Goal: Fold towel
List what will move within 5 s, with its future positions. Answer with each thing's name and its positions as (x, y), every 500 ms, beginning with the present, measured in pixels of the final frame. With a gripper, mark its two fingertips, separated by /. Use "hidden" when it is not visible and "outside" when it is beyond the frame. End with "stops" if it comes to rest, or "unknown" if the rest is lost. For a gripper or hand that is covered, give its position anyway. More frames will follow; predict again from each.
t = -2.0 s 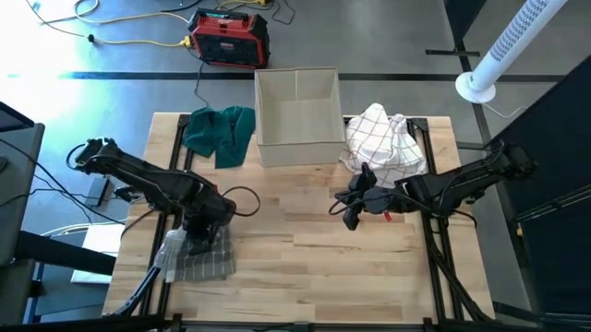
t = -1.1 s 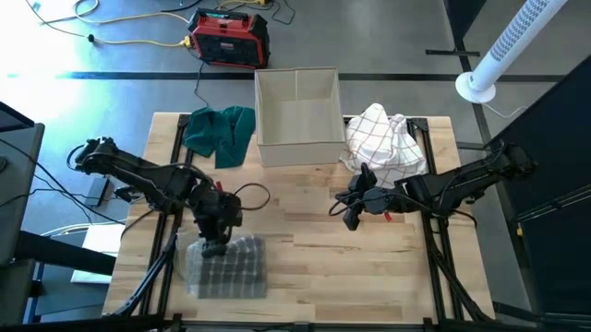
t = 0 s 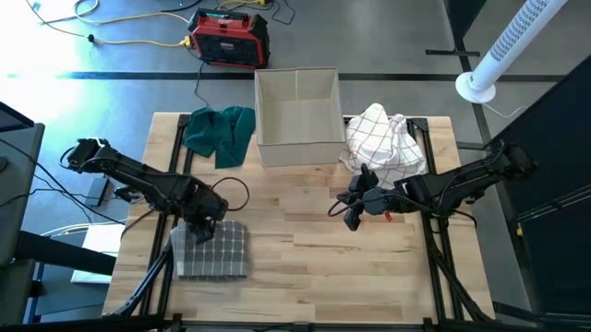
dark green towel: (221, 134) (221, 134) (221, 134) (221, 134) (221, 134) (221, 134) (221, 134) (221, 134) (218, 134) (228, 154) (280, 184)
left gripper: (189, 230)/(192, 233) (181, 224)/(188, 231) (178, 229)/(187, 237) (194, 211)/(202, 213) (215, 187)/(220, 180) (234, 166)/(237, 150) (232, 161)/(240, 143) (235, 150)/(236, 147) (232, 140)/(234, 137) (234, 156)/(237, 152) (285, 176)/(287, 172)
right gripper: (336, 198)/(337, 195) (336, 198)/(337, 195) (337, 200)/(338, 196) (337, 198)/(338, 195) (337, 196)/(338, 193) (337, 195)/(338, 191) (335, 197)/(336, 194) (333, 200)/(334, 196) (332, 199)/(333, 196) (335, 194)/(336, 190) (351, 180)/(352, 176)

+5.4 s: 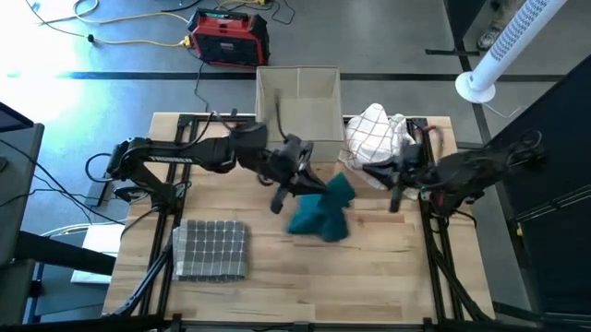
dark green towel: (322, 208) (344, 247) (324, 252) (323, 252) (322, 252) (321, 252) (323, 248) (333, 235) (349, 219) stops
left gripper: (325, 192)/(327, 188) (282, 219)/(284, 216) (249, 243)/(253, 240) (251, 233)/(257, 228) (253, 224)/(261, 215) (250, 231)/(260, 224) (249, 236)/(260, 229) (254, 233)/(263, 221) (261, 227)/(270, 208) (272, 213)/(279, 196) (275, 200)/(278, 196)
right gripper: (363, 170)/(364, 165) (377, 183)/(378, 178) (368, 207)/(369, 201) (360, 211)/(360, 200) (352, 215)/(350, 199) (347, 218)/(346, 209) (349, 216)/(348, 211) (356, 202)/(356, 198) (364, 183)/(365, 179) stops

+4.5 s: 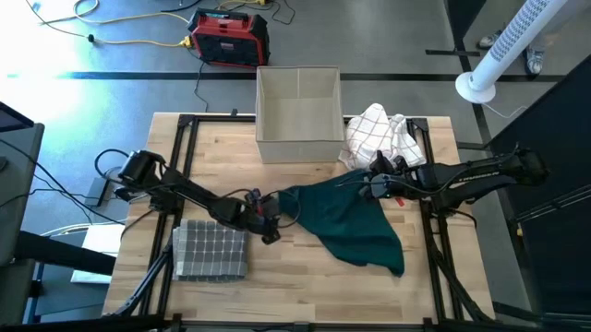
dark green towel: (349, 219) (349, 219) (340, 210) (331, 203) (322, 201) (312, 200) (309, 219) (316, 256) (324, 263) (326, 247) (325, 243)
left gripper: (272, 213)/(279, 196) (275, 200)/(278, 196) (264, 195)/(266, 191) (253, 191)/(255, 187) (243, 193)/(244, 189) (232, 195)/(234, 190) (222, 208)/(224, 204) (225, 224)/(227, 220) (245, 219)/(248, 215) (261, 193)/(263, 190) (262, 197)/(265, 194)
right gripper: (364, 183)/(365, 179) (364, 183)/(365, 179) (360, 174)/(361, 170) (358, 170)/(359, 166) (368, 183)/(368, 179) (377, 196)/(377, 192) (396, 223)/(396, 219) (412, 235)/(411, 230) (407, 224)/(406, 220) (397, 205)/(398, 201) (393, 201)/(394, 197)

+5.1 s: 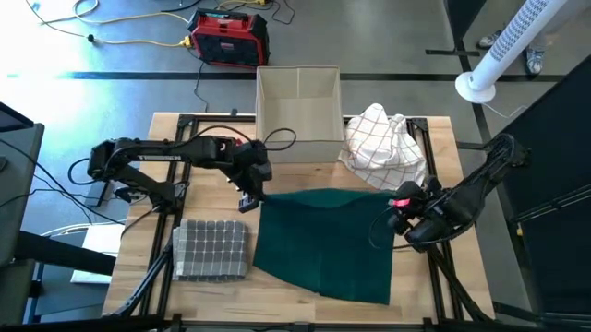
dark green towel: (325, 243) (321, 229) (315, 210) (314, 227) (316, 267) (321, 270) (320, 243) (321, 250) (322, 258) (321, 264) (321, 264)
left gripper: (262, 200)/(265, 197) (246, 194)/(248, 190) (236, 194)/(238, 190) (233, 207)/(235, 203) (234, 228)/(236, 224) (257, 218)/(260, 214) (259, 193)/(261, 190) (257, 221)/(260, 218) (256, 249)/(259, 246) (253, 263)/(257, 260) (251, 267)/(260, 256)
right gripper: (392, 201)/(393, 197) (399, 205)/(399, 200) (398, 207)/(398, 203) (402, 218)/(402, 214) (409, 235)/(409, 230) (400, 224)/(400, 219) (388, 206)/(389, 202) (377, 227)/(378, 223) (366, 248)/(367, 244) (368, 256)/(369, 253) (368, 259)/(371, 251)

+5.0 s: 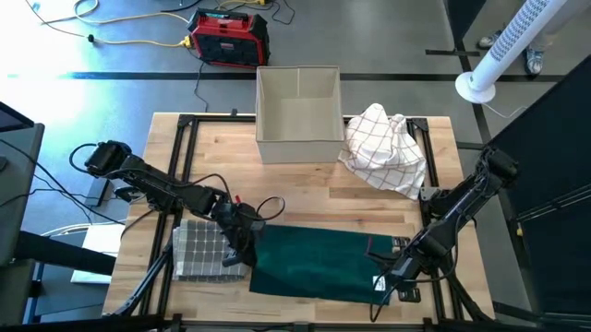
dark green towel: (321, 264) (324, 261) (326, 257) (326, 248) (323, 237) (323, 237) (323, 237) (326, 237) (334, 236) (333, 231) (322, 225)
left gripper: (251, 267)/(260, 256) (255, 256)/(263, 244) (258, 245)/(266, 232) (261, 226)/(267, 216) (257, 212)/(263, 207) (250, 220)/(259, 214) (254, 227)/(261, 218) (259, 228)/(264, 219) (268, 224)/(271, 221) (280, 226)/(281, 222) (285, 224)/(286, 221)
right gripper: (368, 259)/(371, 251) (369, 253)/(372, 242) (371, 248)/(372, 232) (373, 239)/(373, 226) (373, 234)/(374, 224) (373, 239)/(375, 223) (374, 241)/(377, 227) (375, 241)/(378, 232) (377, 236)/(378, 232) (353, 224)/(354, 219) (307, 214)/(308, 210)

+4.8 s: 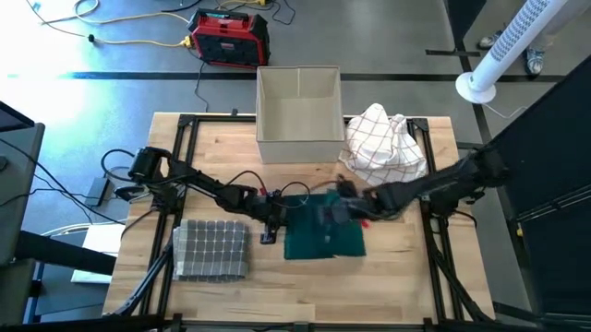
dark green towel: (324, 226) (318, 224) (317, 223) (316, 223) (316, 222) (316, 222) (316, 222) (316, 222) (316, 222) (315, 233) (285, 261)
left gripper: (285, 225)/(286, 221) (285, 223)/(286, 219) (281, 217)/(284, 209) (276, 210)/(281, 200) (279, 210)/(284, 198) (286, 214)/(291, 201) (293, 218)/(299, 205) (297, 221)/(303, 206) (297, 221)/(301, 211) (298, 230)/(300, 225) (276, 253)/(279, 248)
right gripper: (319, 216)/(319, 211) (290, 212)/(291, 207) (304, 210)/(306, 202) (318, 208)/(320, 196) (336, 208)/(337, 194) (355, 209)/(356, 196) (374, 210)/(375, 197) stops

